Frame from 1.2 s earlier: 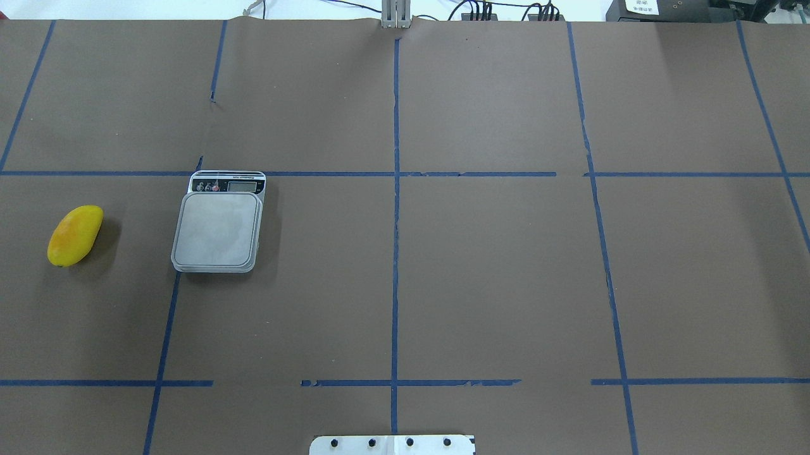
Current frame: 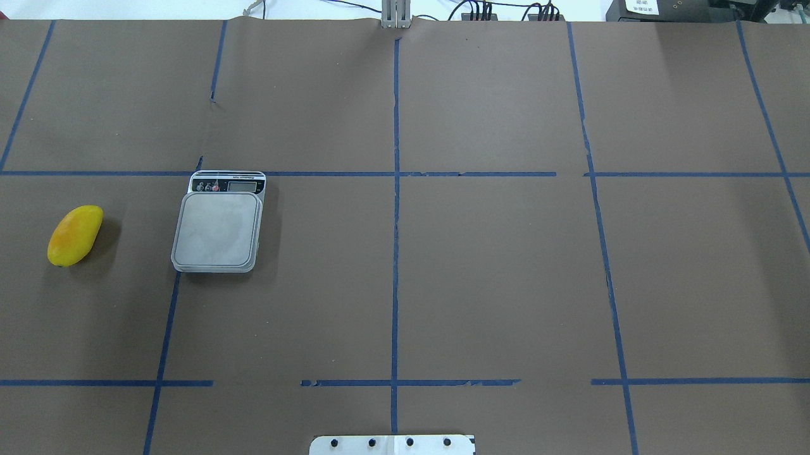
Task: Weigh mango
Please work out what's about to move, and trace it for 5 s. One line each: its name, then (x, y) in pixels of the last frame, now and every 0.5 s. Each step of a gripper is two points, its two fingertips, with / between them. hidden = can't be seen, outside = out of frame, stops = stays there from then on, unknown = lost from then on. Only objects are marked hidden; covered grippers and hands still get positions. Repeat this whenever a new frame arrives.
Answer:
yellow mango: (75, 235) (75, 235) (75, 235) (74, 235) (76, 230) (103, 213) (179, 198) (214, 211) (208, 217) (214, 215) (215, 215)
robot's left gripper: outside outside/(9, 173) (36, 215)/(83, 223) (43, 224)/(89, 231) (55, 224)/(94, 231) (90, 209)/(121, 207) (172, 192)/(202, 179) (206, 214)/(236, 203) (195, 217)/(225, 206) (189, 219)/(225, 205) (152, 191)/(198, 176)

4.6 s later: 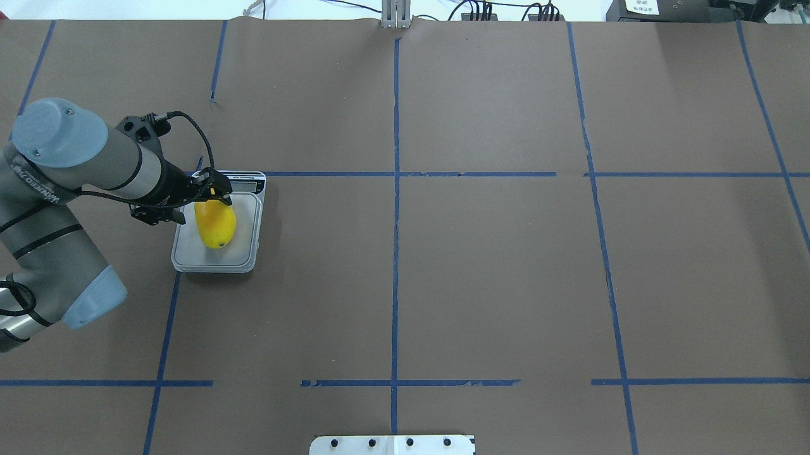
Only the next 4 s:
robot's left gripper: (187, 218)/(226, 203) (140, 186)/(186, 172) outside/(21, 169) outside outside outside outside outside outside

